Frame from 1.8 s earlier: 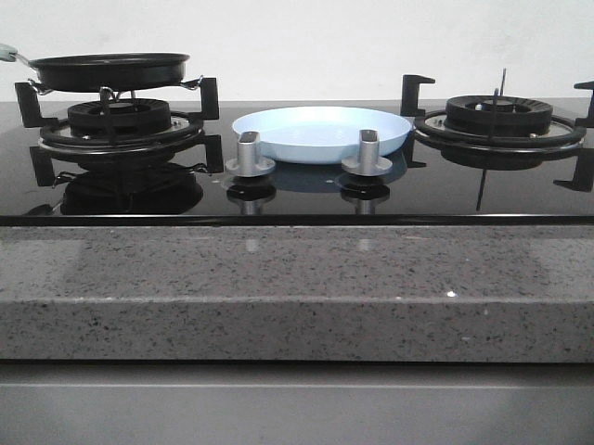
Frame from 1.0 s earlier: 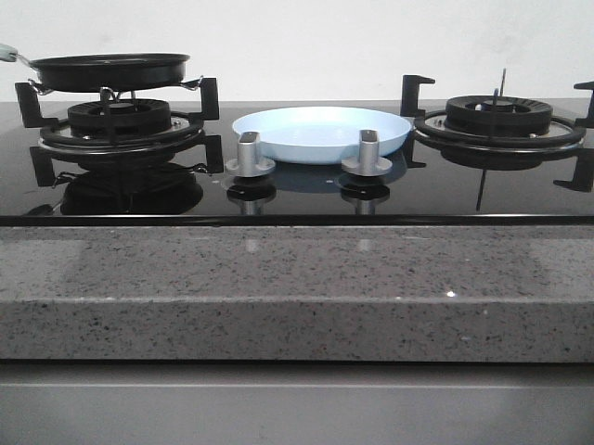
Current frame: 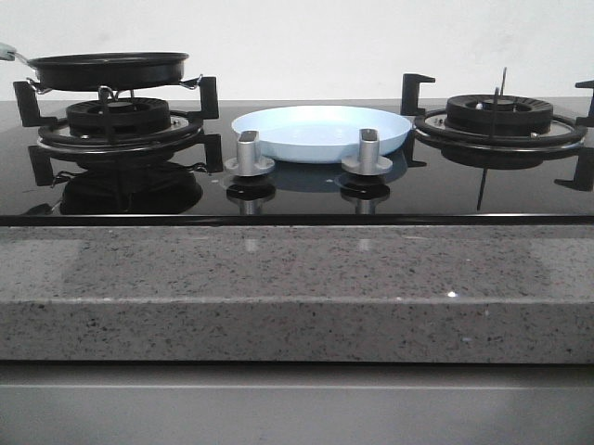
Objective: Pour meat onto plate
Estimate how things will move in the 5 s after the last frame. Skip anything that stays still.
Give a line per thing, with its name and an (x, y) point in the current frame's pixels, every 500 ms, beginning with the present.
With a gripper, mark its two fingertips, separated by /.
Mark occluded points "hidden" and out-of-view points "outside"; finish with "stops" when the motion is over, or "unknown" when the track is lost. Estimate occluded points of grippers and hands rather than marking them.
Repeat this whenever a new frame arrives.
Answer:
light blue plate: (322, 133) (322, 133) (322, 133) (322, 133) (322, 133) (322, 133) (322, 133) (321, 133) (318, 132) (325, 75) (315, 82)
robot's right gripper: outside outside outside outside outside (436, 16)/(484, 25) (382, 80)/(408, 83) (373, 122)/(395, 124) (379, 118)/(382, 119) (392, 49)/(394, 49) (381, 26)/(384, 27)

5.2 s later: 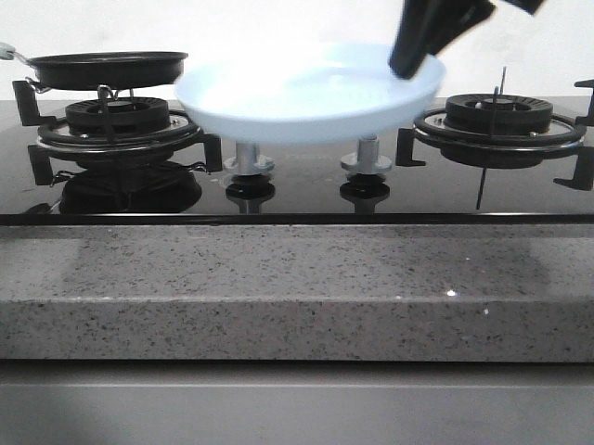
light blue plate: (309, 93) (327, 125) stops
black frying pan: (109, 71) (109, 71) (109, 71) (109, 71) (109, 71) (111, 68) (119, 58) (144, 0) (226, 0) (277, 0) (281, 3)
brown meat slices: hidden hidden hidden hidden hidden hidden (127, 52) hidden hidden (295, 11) (298, 79)
robot's right gripper: (392, 65)/(395, 66) (408, 89)/(411, 89) stops

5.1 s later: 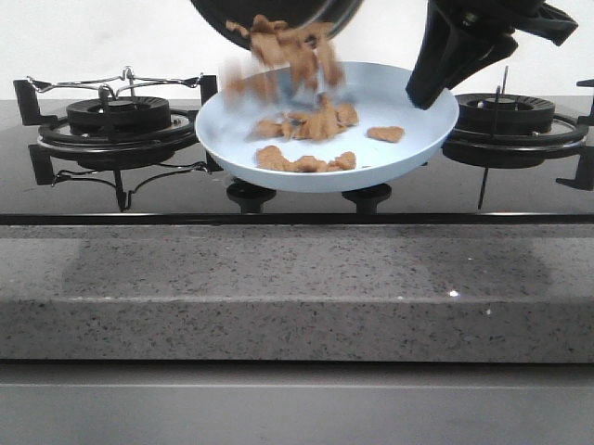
black frying pan: (276, 4) (276, 3) (284, 0) (212, 25) (140, 50) (108, 64) (107, 69) stops
brown meat slices: (299, 100) (301, 140) stops

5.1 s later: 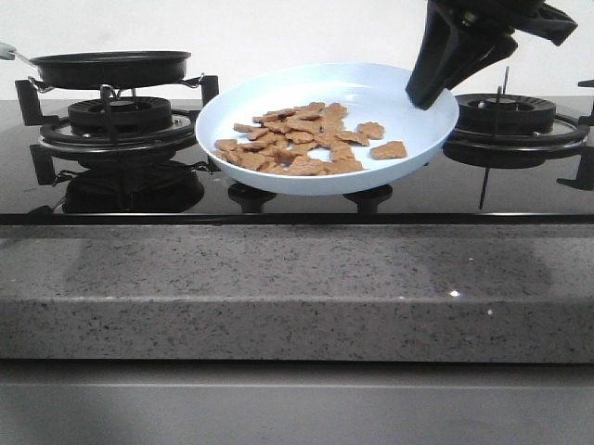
light blue plate: (327, 128) (325, 127) (319, 130) (312, 133) (304, 136) stops
brown meat slices: (301, 140) (299, 140) (295, 139) (291, 139) stops
robot's right gripper: (407, 89)/(410, 89) (407, 89)/(410, 89) (394, 37)/(396, 38) (374, 89)/(376, 90) (372, 104)/(385, 109) (384, 46)/(384, 46) (424, 5)/(424, 5) outside outside outside outside

